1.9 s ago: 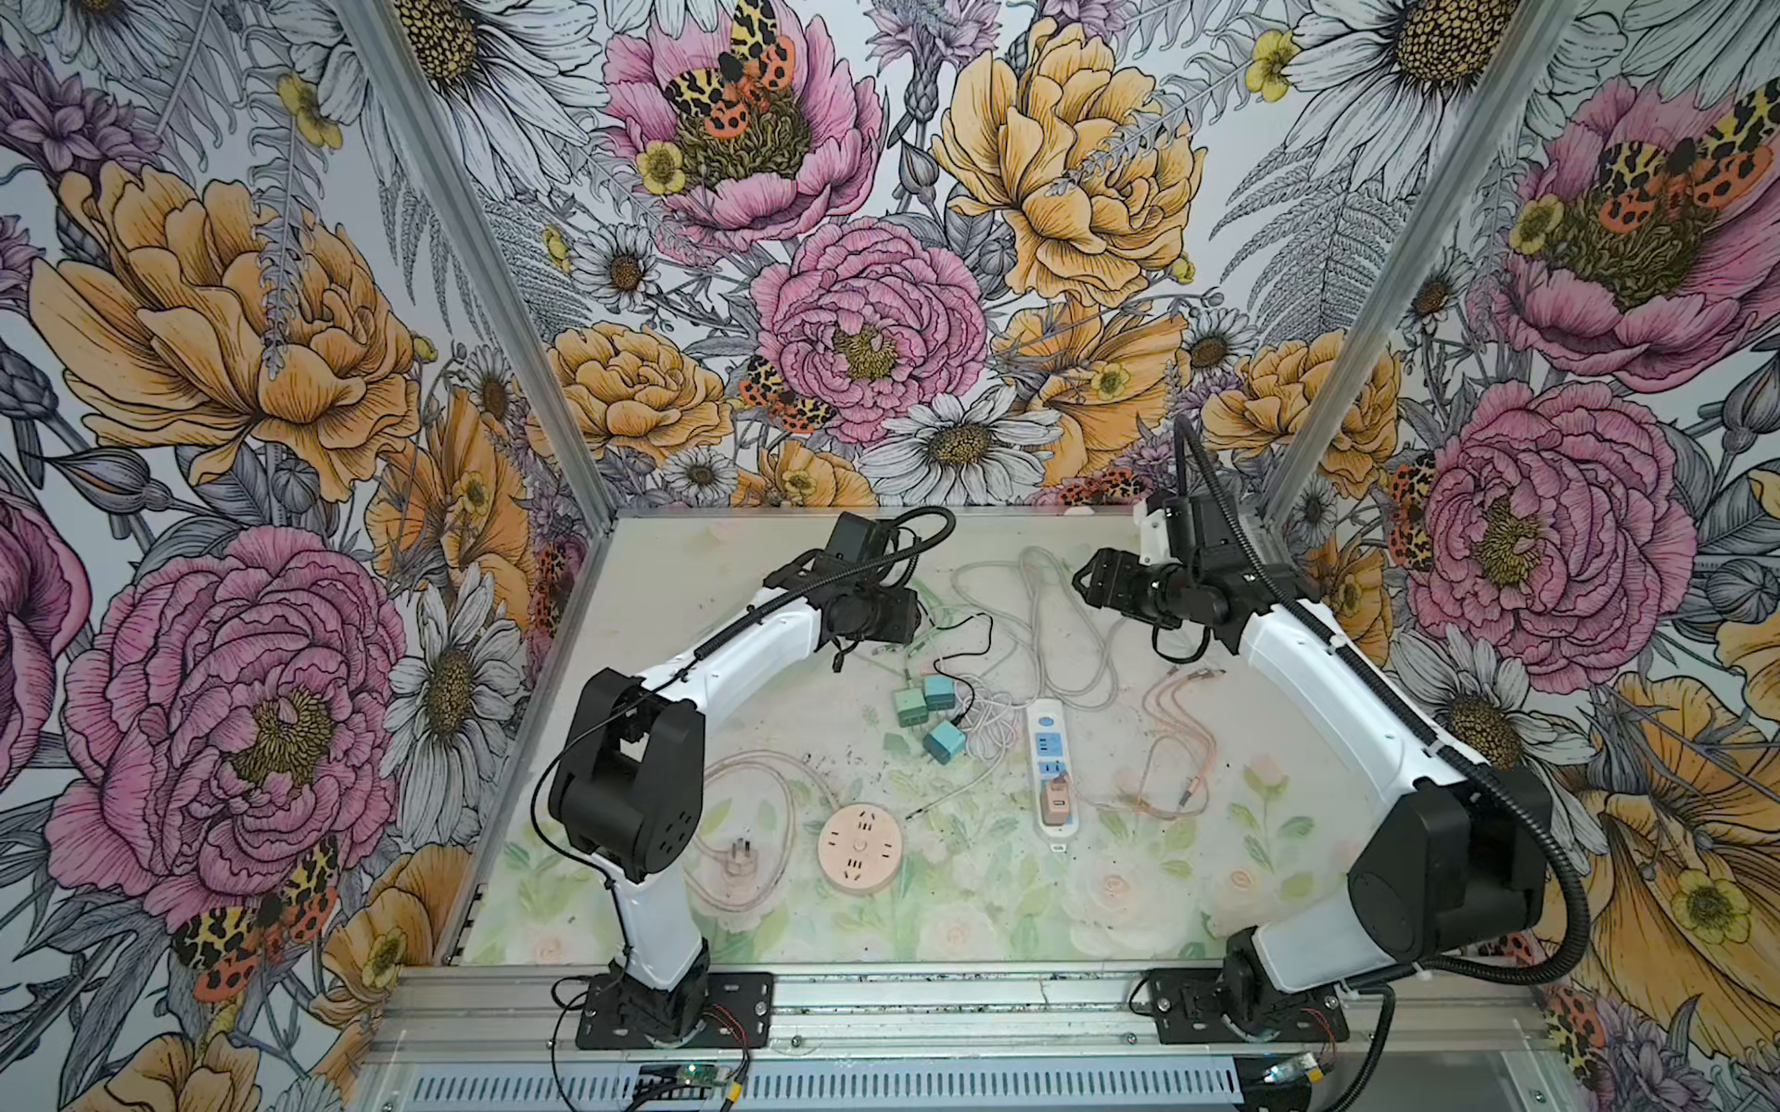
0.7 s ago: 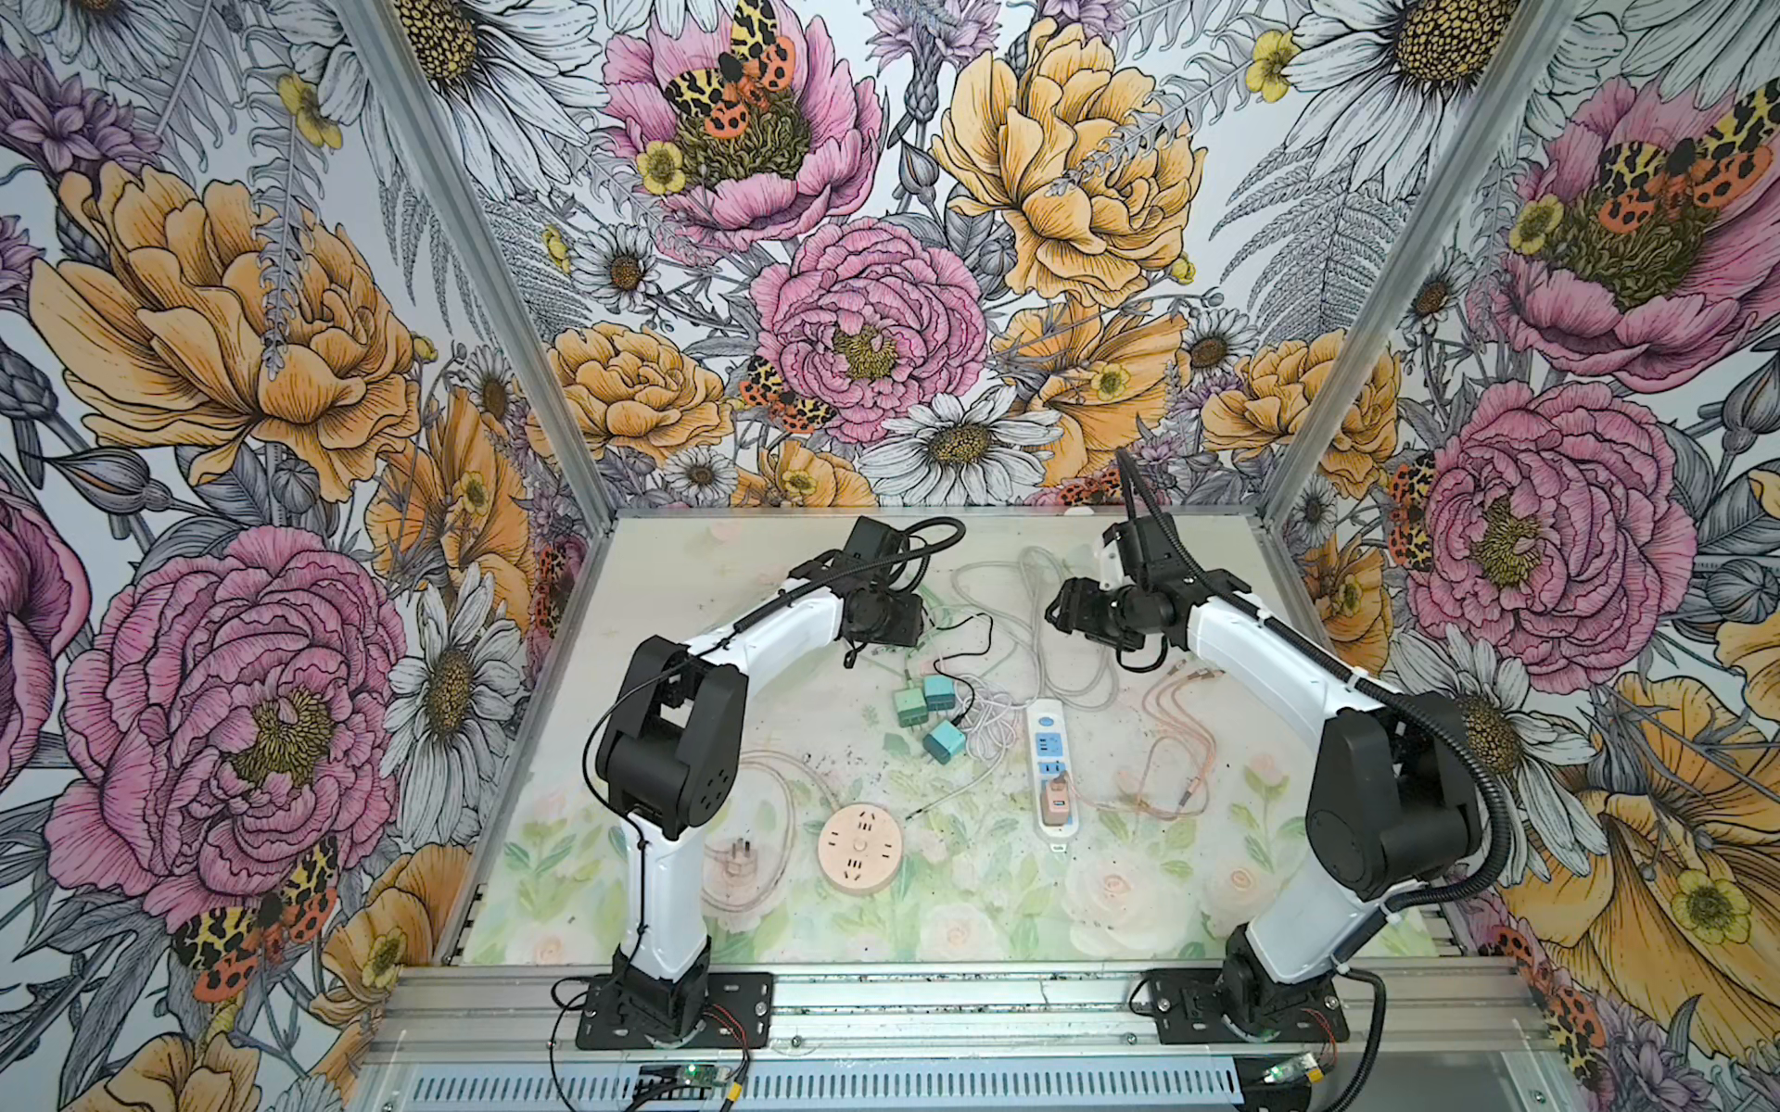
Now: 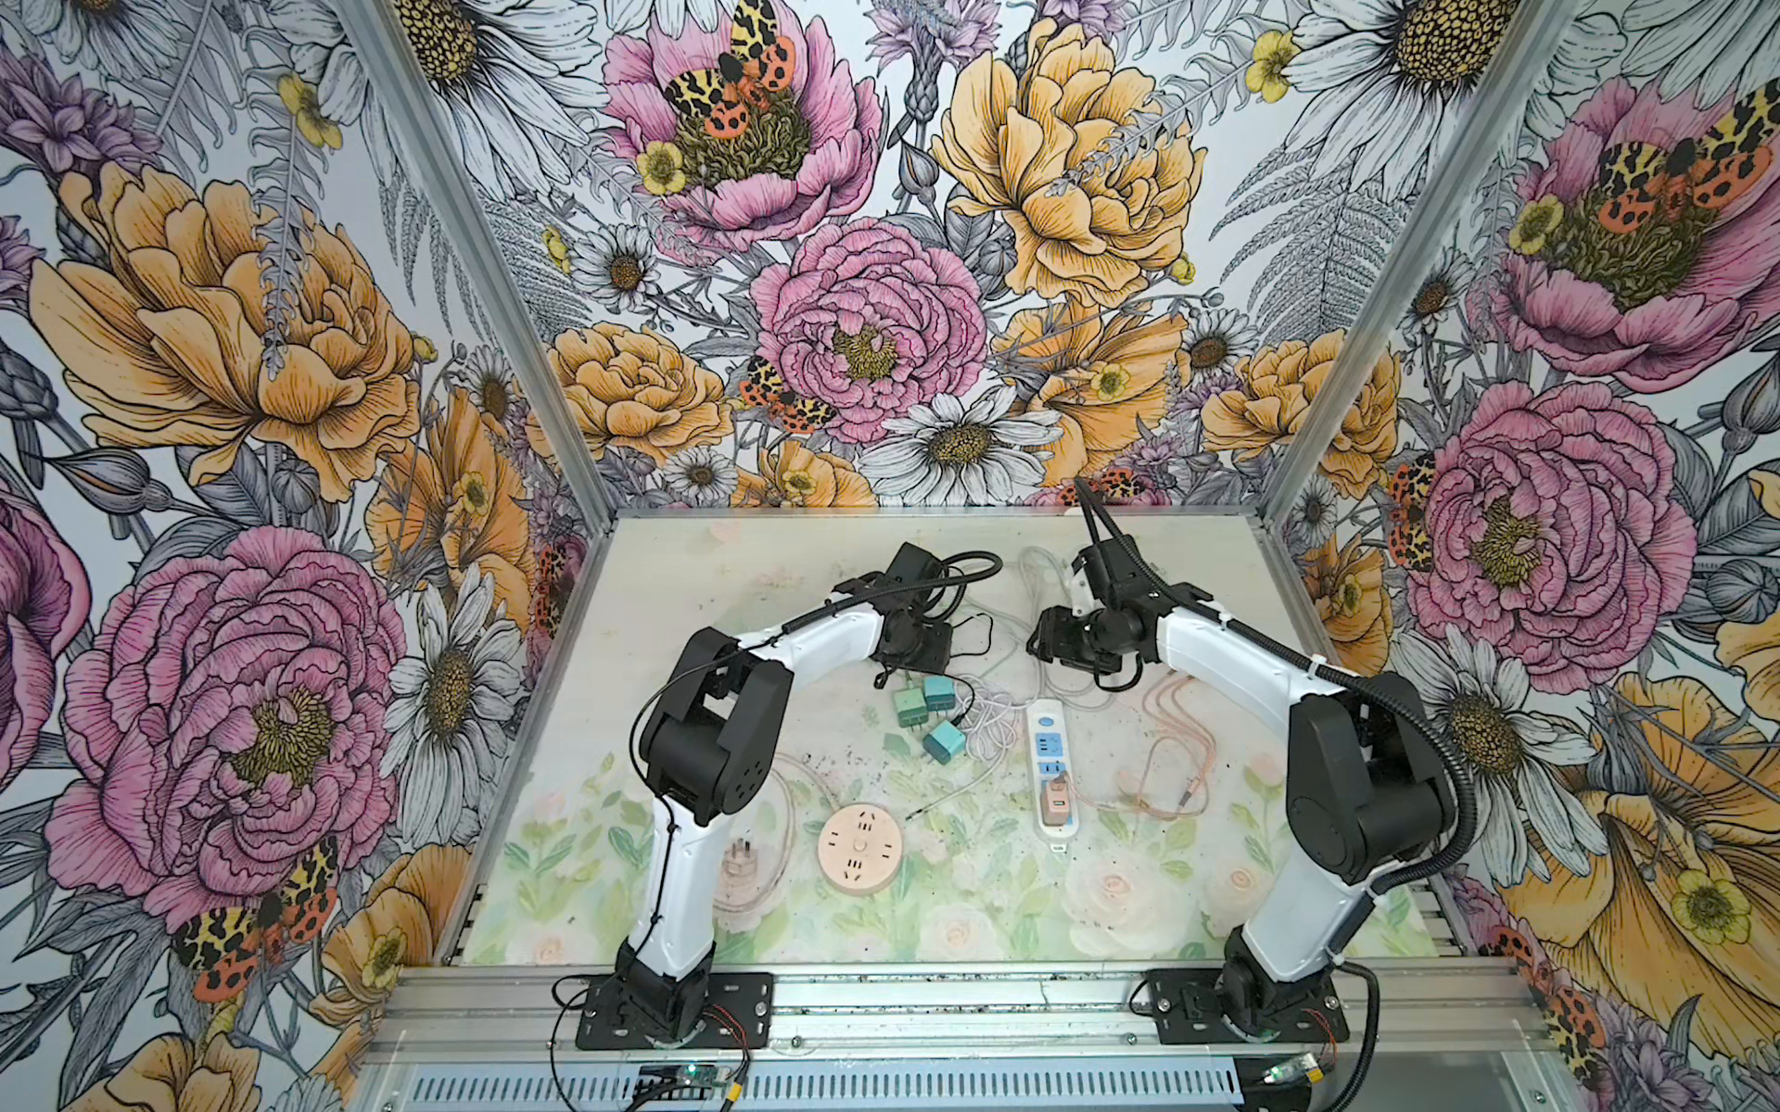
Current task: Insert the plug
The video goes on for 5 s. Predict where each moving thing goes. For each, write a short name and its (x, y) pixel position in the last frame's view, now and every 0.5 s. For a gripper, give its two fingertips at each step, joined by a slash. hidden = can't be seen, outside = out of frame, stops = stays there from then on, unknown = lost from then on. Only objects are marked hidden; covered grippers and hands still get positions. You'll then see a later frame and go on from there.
robot's left gripper: (921, 655)/(947, 659) (924, 658)/(948, 661) (898, 658)/(921, 659) (880, 651)/(904, 651) (877, 646)/(901, 645) (875, 649)/(900, 649) (871, 662)/(897, 662) (911, 699)/(938, 710) (927, 705)/(957, 724) (932, 726)/(961, 747) (936, 730)/(964, 752)
robot's right gripper: (1028, 646)/(1061, 655) (1005, 661)/(1037, 667) (964, 677)/(994, 677) (953, 684)/(983, 681) (950, 686)/(970, 683) (960, 681)/(961, 681) (958, 673)/(959, 673) (961, 666)/(962, 665) (967, 675)/(968, 675) stops

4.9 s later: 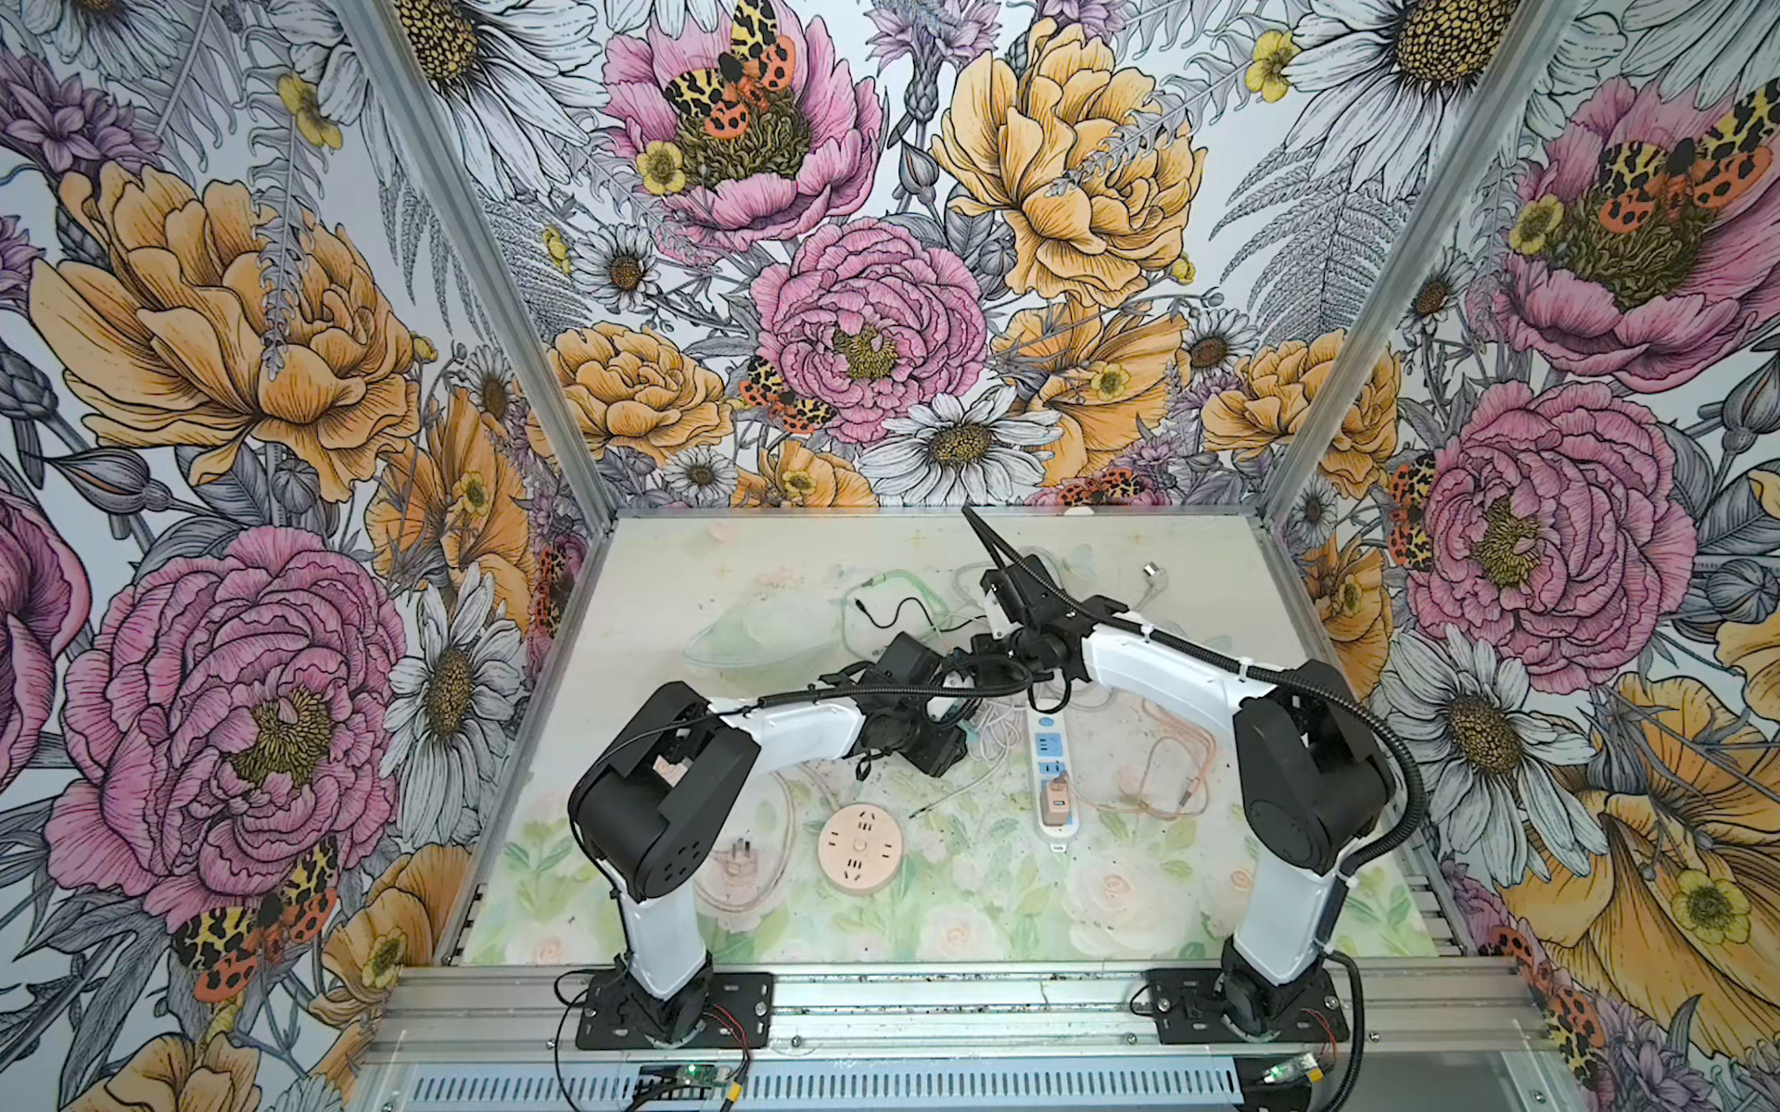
teal charger with black cable: hidden hidden hidden (958, 726) (945, 678) (911, 587) (908, 542) (904, 502) (891, 477) (857, 483) (828, 517)
robot's left gripper: (936, 733)/(964, 755) (938, 726)/(966, 750) (937, 737)/(958, 756) (940, 730)/(958, 748) (920, 665)/(942, 683) (897, 598)/(923, 614) (884, 551)/(913, 570) (890, 515)/(920, 536) (875, 484)/(907, 508) (856, 480)/(890, 505) (789, 538)/(824, 555)
robot's right gripper: (978, 670)/(979, 670) (977, 674)/(977, 674) (982, 672)/(983, 672) (970, 678)/(999, 677) (1015, 650)/(1052, 652) (1042, 656)/(1082, 659) (1043, 658)/(1084, 662) (1047, 676)/(1087, 680) (1043, 682)/(1082, 685) (1037, 682)/(1067, 685) (1064, 667)/(1078, 670)

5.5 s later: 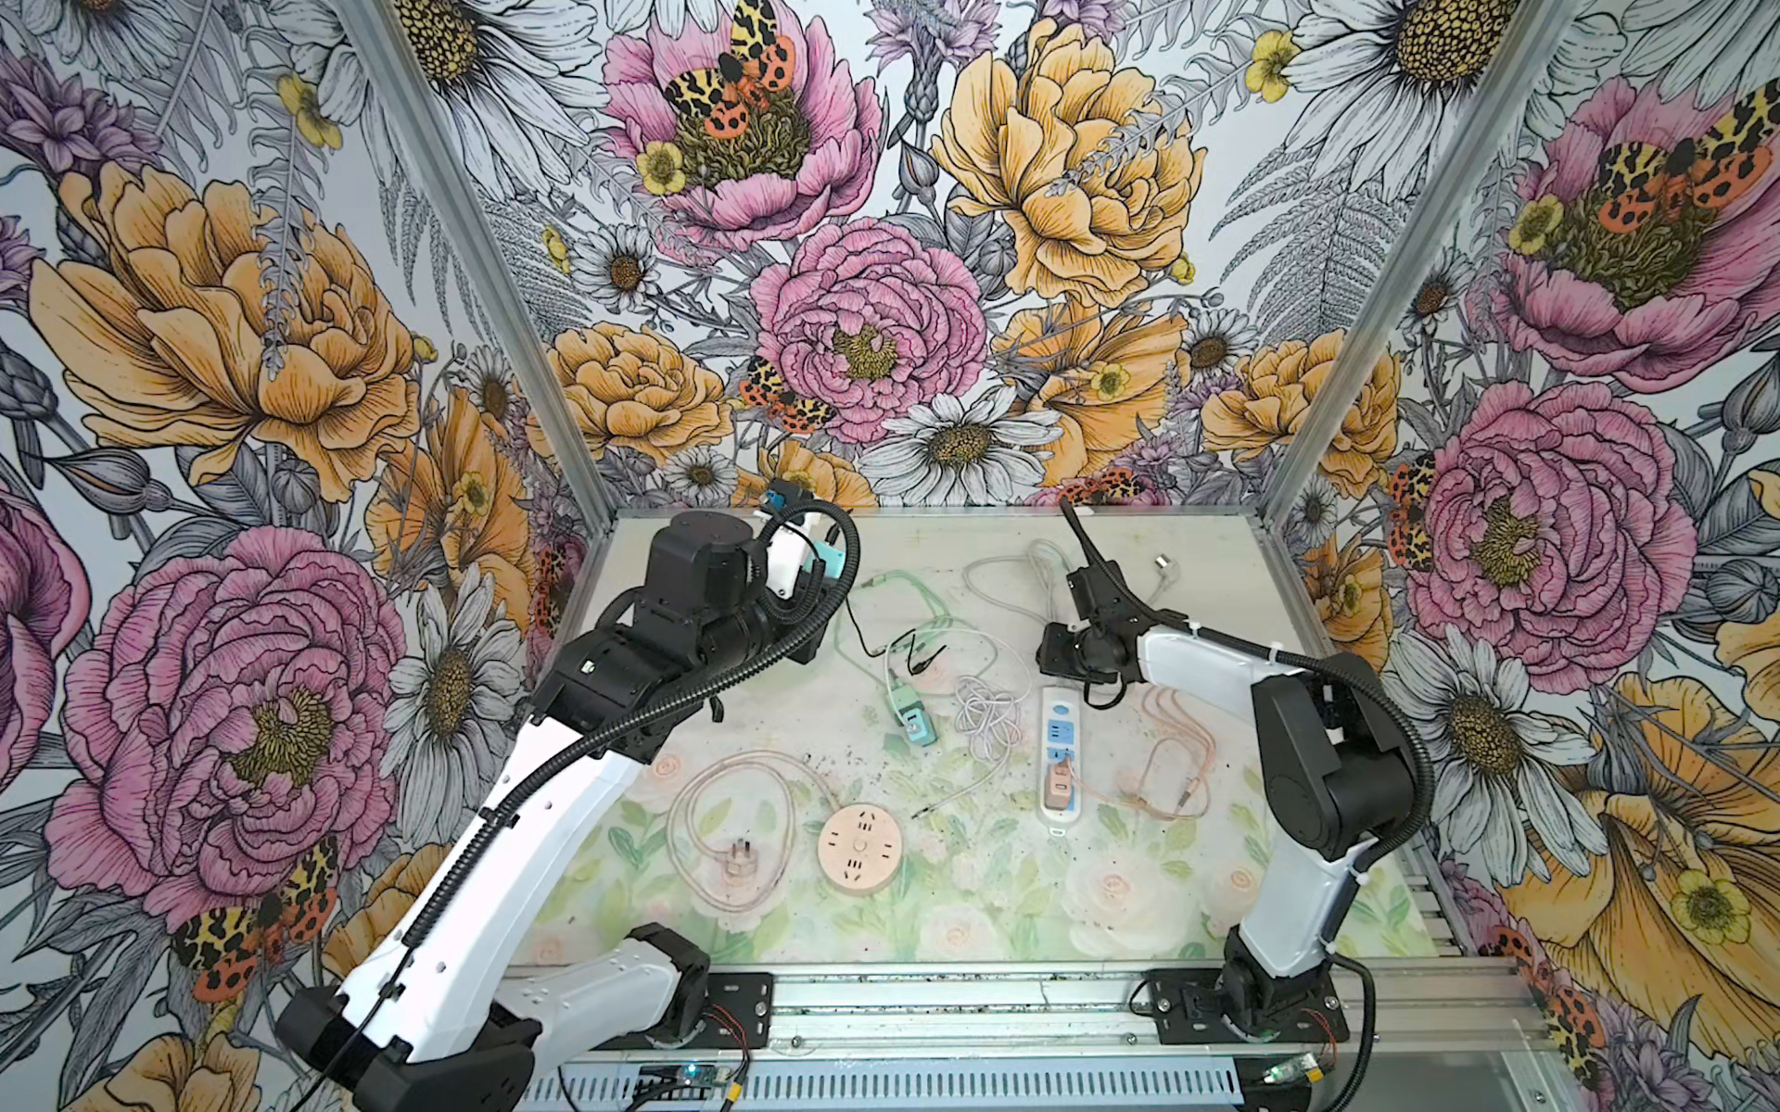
robot's left gripper: (809, 574)/(841, 586) (821, 572)/(853, 585) (820, 575)/(851, 587) (819, 574)/(850, 586) (822, 575)/(853, 587) (823, 575)/(854, 587) (824, 575)/(854, 588) (825, 576)/(855, 588) (826, 576)/(856, 589) (819, 568)/(850, 579) (775, 595)/(806, 597)
robot's right gripper: (1037, 656)/(1064, 661) (1005, 638)/(1028, 641) (919, 693)/(943, 688) (902, 673)/(927, 666) (900, 674)/(925, 667) (889, 673)/(916, 666) (897, 654)/(919, 648) (889, 645)/(916, 637) (898, 643)/(899, 643) (939, 655)/(939, 655) (938, 705)/(938, 705)

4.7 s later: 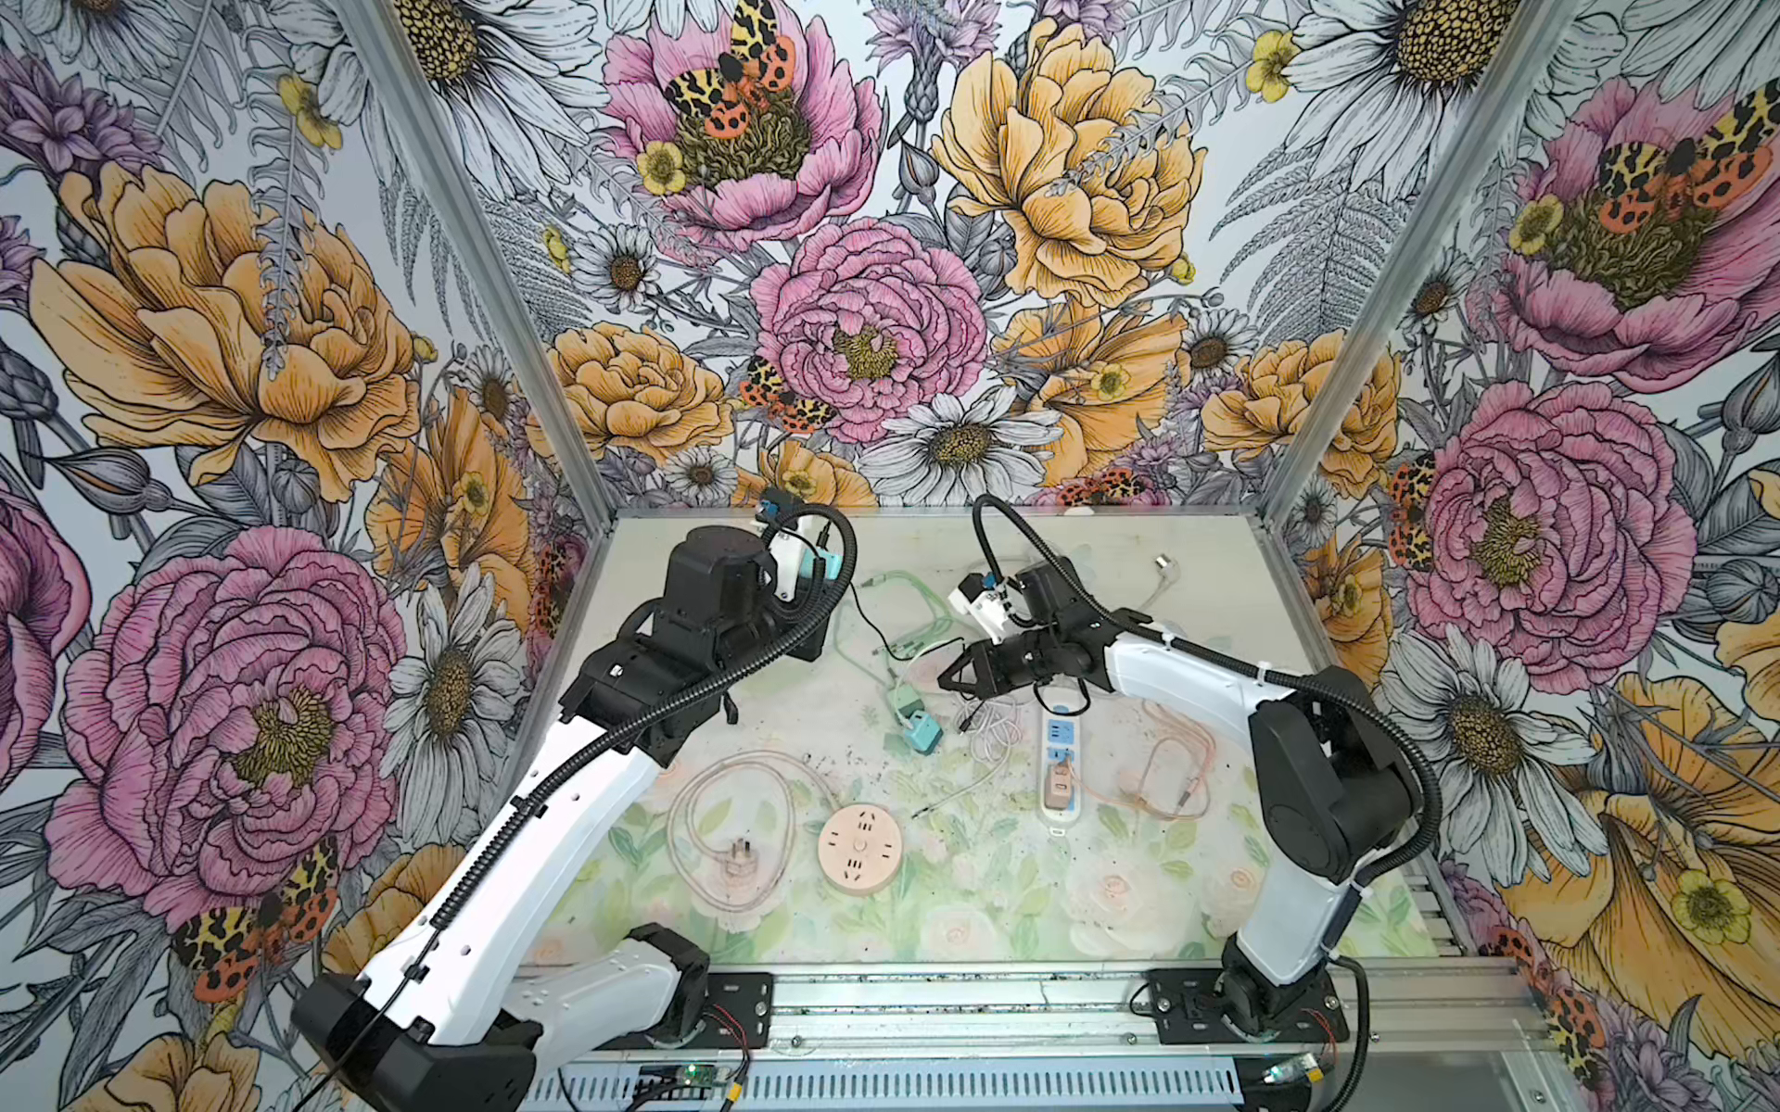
teal charger with black cable: (823, 564) (788, 571) (754, 578) (750, 571) (767, 556) (784, 540) (795, 546) (806, 557) (818, 566) (832, 570) (832, 570)
robot's left gripper: (802, 579)/(835, 587) (770, 608)/(800, 608) (732, 606)/(762, 602) (727, 598)/(759, 594) (742, 550)/(775, 551) (770, 552)/(803, 557) (784, 568)/(817, 575) (788, 579)/(820, 590) (806, 582)/(838, 594) stops
robot's right gripper: (940, 683)/(940, 683) (952, 693)/(953, 693) (990, 629)/(992, 628) (970, 608)/(999, 599) (935, 650)/(961, 641) (929, 644)/(948, 638) (960, 624)/(972, 622) (926, 572)/(951, 567) (939, 670)/(961, 660) (938, 683)/(959, 669) (927, 695)/(947, 676)

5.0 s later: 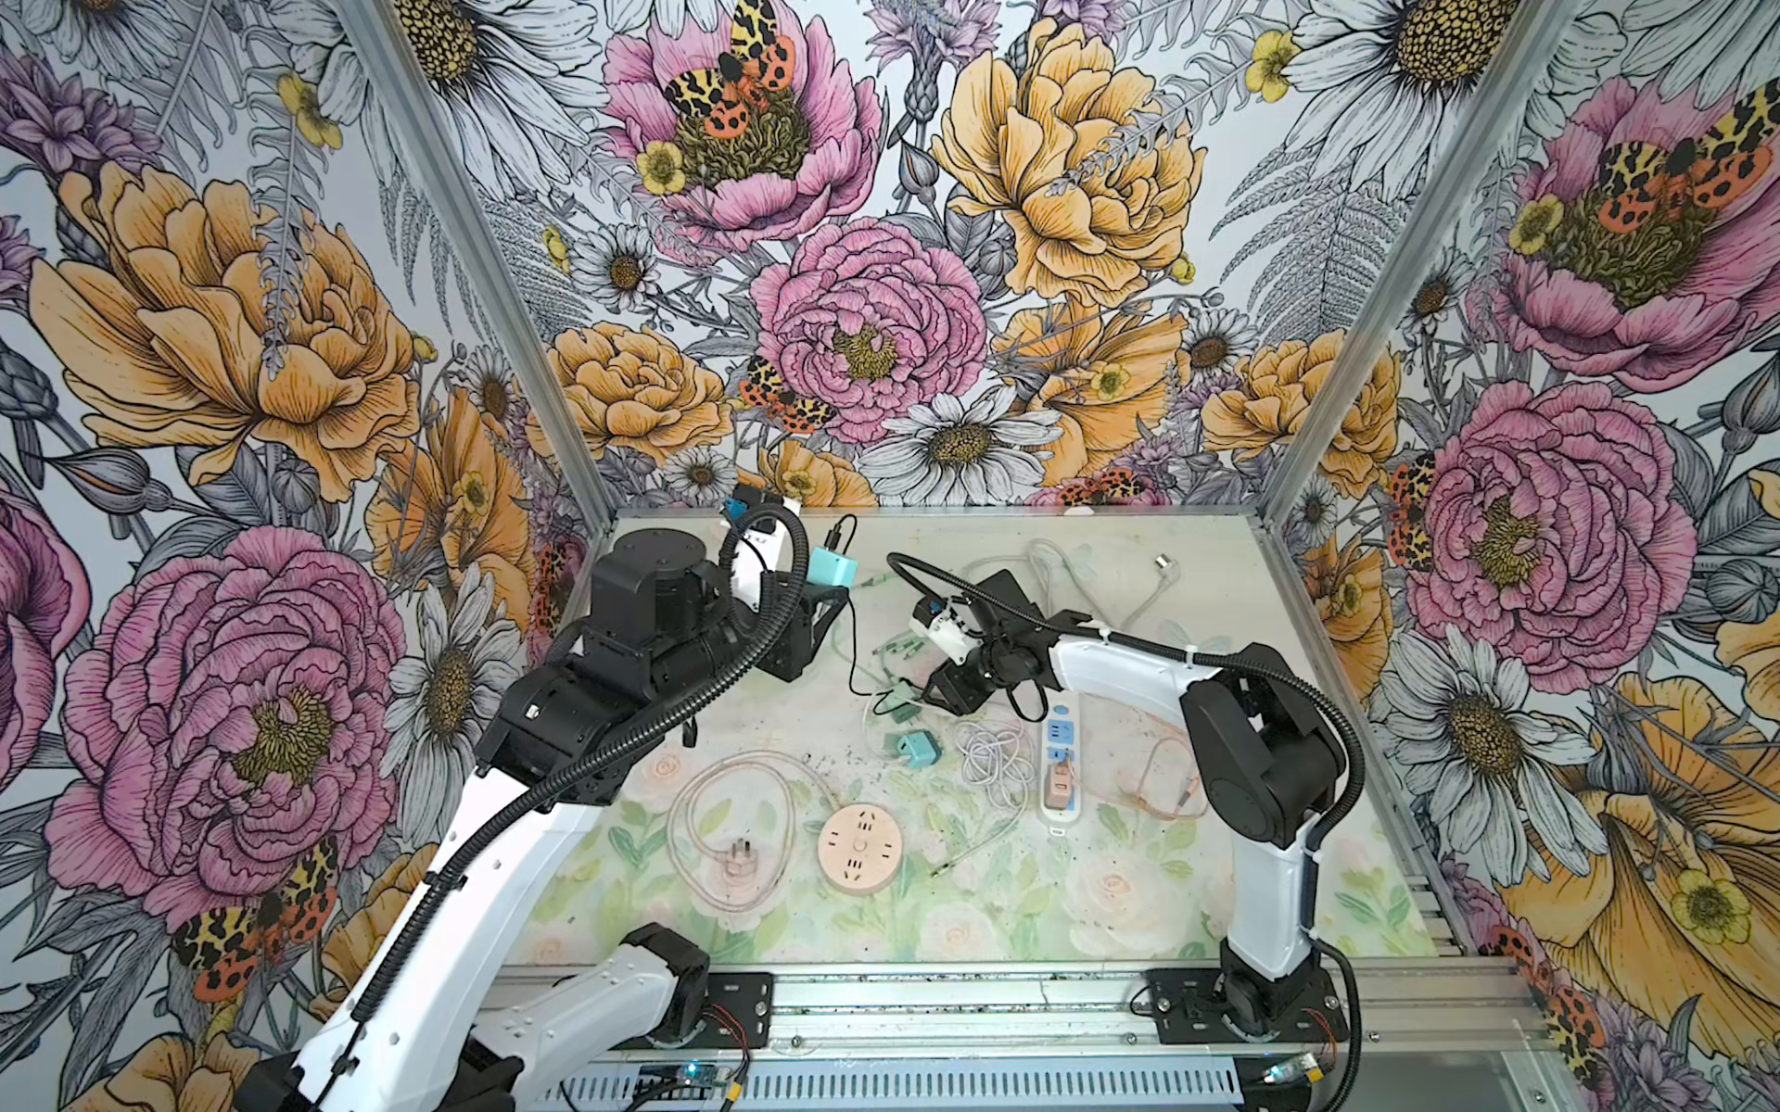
teal charger with black cable: (832, 570) (832, 570) (839, 570) (843, 569) (843, 565) (839, 570) (834, 578) (818, 575) (815, 537) (809, 523) (837, 451)
green charger: (901, 701) (901, 701) (901, 701) (905, 700) (913, 698) (932, 693) (954, 686) (973, 676) (946, 714) (937, 692) (955, 684)
robot's left gripper: (813, 582)/(844, 595) (813, 582)/(845, 595) (817, 582)/(848, 594) (823, 581)/(854, 593) (824, 577)/(854, 589) (824, 580)/(855, 592) (814, 600)/(844, 608) (801, 592)/(829, 595) (803, 551)/(831, 557) (799, 536)/(827, 545) (808, 476)/(837, 485)
robot's right gripper: (927, 695)/(947, 676) (923, 708)/(940, 685) (924, 722)/(938, 697) (915, 720)/(927, 698) (919, 700)/(919, 699) (939, 662)/(939, 661) (962, 624)/(963, 623) (961, 668)/(961, 667) (933, 717)/(934, 716) (918, 690)/(939, 680) (967, 644)/(998, 632)

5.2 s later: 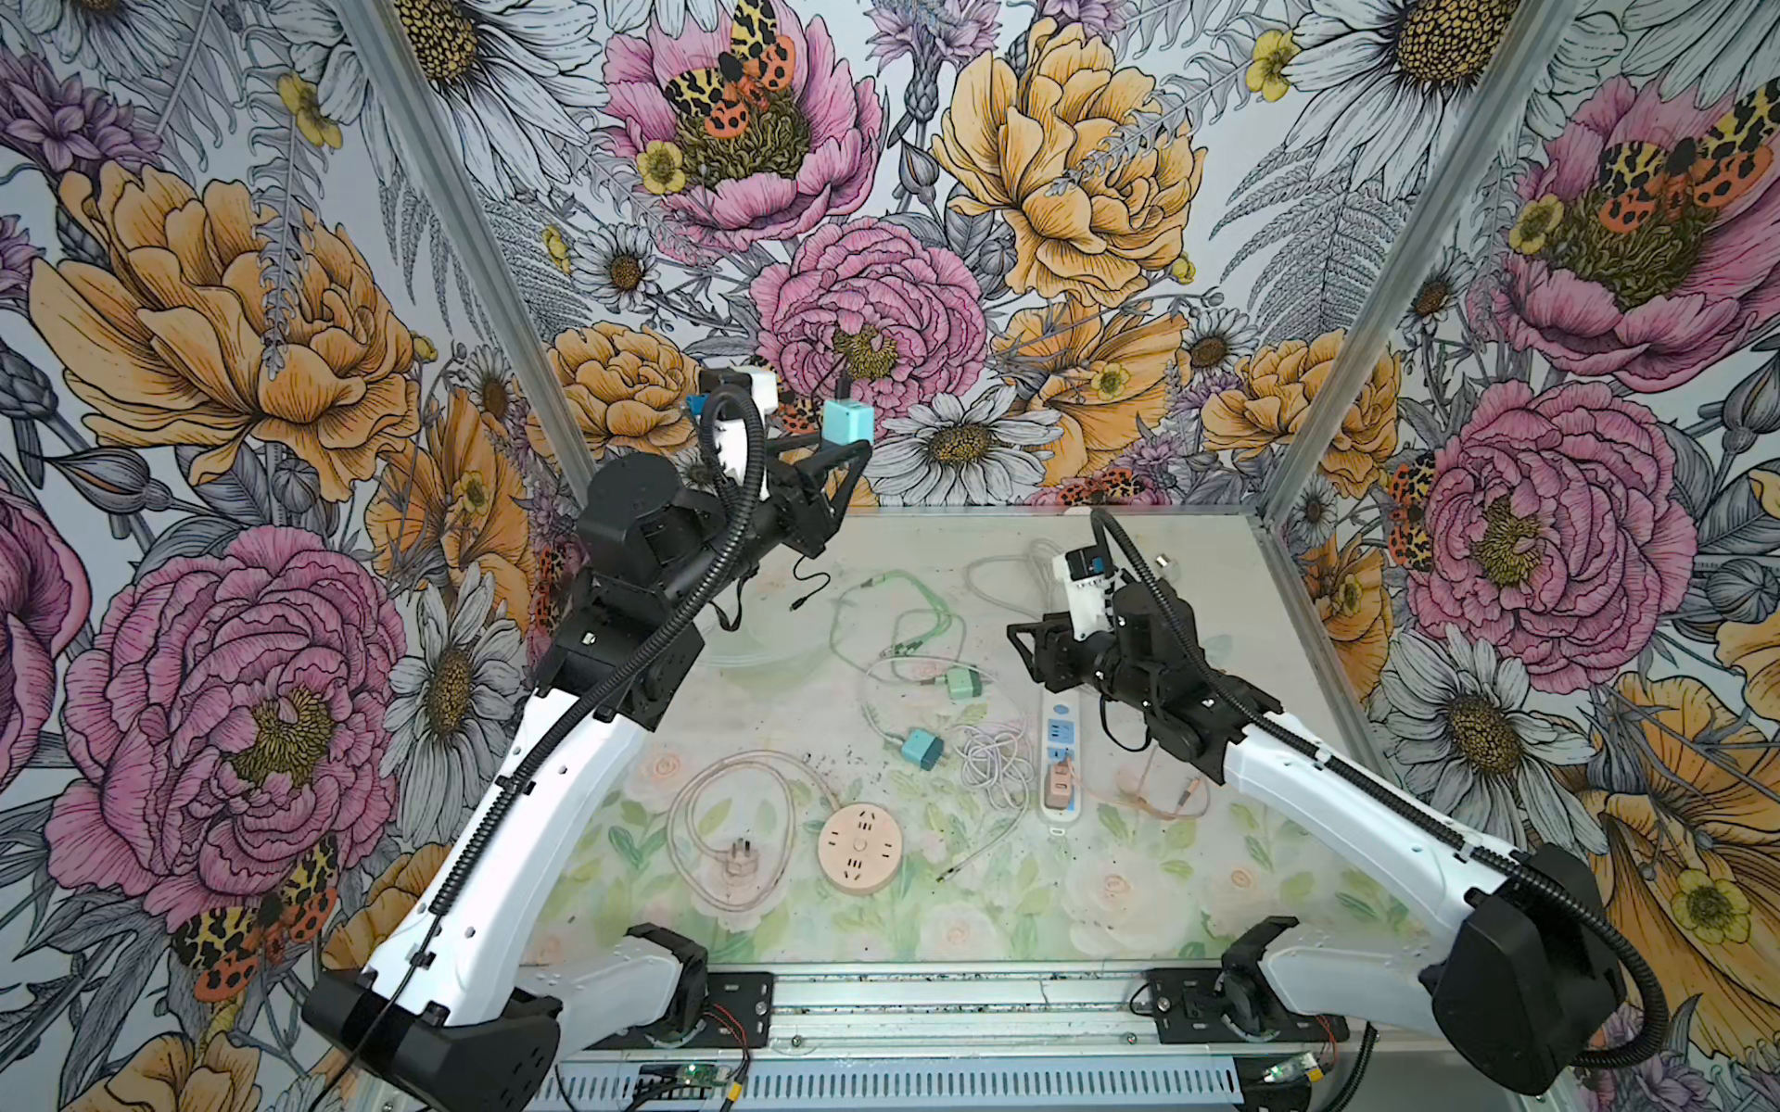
teal charger with black cable: (848, 423) (976, 442) (1051, 436) (1049, 548) (1062, 595) (1065, 589) (1081, 590) (1090, 595) (1104, 628) (1082, 653) hidden
robot's left gripper: (838, 437)/(867, 448) (964, 453)/(988, 464) (1040, 449)/(1060, 458) (1036, 557)/(1052, 567) (1048, 595)/(1064, 614) (1057, 591)/(1072, 612) (1073, 595)/(1087, 616) (1077, 590)/(1097, 622) (1023, 583)/(1057, 618) (936, 614)/(978, 636) (914, 621)/(957, 639)
robot's right gripper: (1008, 631)/(1041, 622) (1068, 608)/(1101, 606) (1109, 595)/(1140, 598) (1103, 584)/(1132, 589) (1085, 582)/(1109, 590) (1080, 591)/(1102, 599) (1076, 595)/(1094, 603) (1082, 598)/(1091, 602) (1093, 622)/(1107, 626) (1072, 645)/(1088, 647) (1070, 683)/(1087, 684)

